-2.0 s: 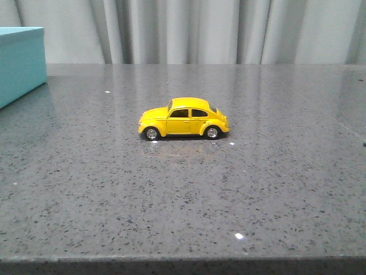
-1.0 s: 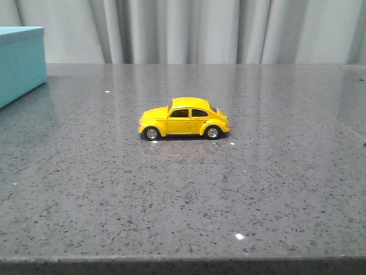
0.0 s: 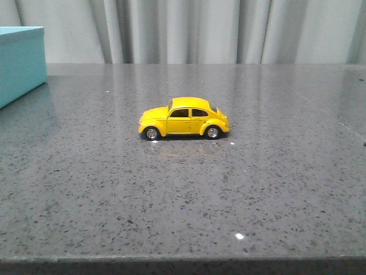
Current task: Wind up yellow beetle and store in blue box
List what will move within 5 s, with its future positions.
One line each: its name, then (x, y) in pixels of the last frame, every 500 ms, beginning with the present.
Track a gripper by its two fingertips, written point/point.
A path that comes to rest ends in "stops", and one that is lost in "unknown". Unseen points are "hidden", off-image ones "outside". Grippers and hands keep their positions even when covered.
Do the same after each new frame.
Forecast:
yellow toy beetle car: (184, 119) (184, 119) (184, 119) (184, 119) (184, 119) (183, 119) (182, 119) (228, 116) (283, 109) (336, 108) (259, 108)
robot's right gripper: outside outside outside (272, 17)/(314, 27) (184, 48)/(227, 57) (162, 90)/(203, 97) (156, 96)/(198, 105) (208, 100)/(250, 101) (267, 95)/(309, 95) (332, 90)/outside outside

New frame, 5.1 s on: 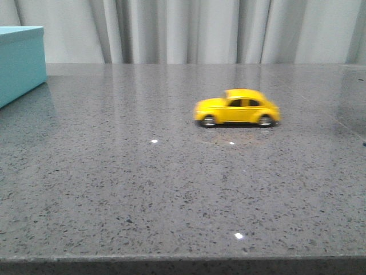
yellow toy beetle car: (237, 108) (79, 108) (30, 108) (30, 108) (30, 108) (30, 108) (32, 96) (41, 48) hidden hidden hidden
robot's left gripper: outside outside outside outside (29, 49)/(30, 67) (40, 83)/(39, 100) (39, 87)/(39, 102) outside/(51, 5) outside outside outside

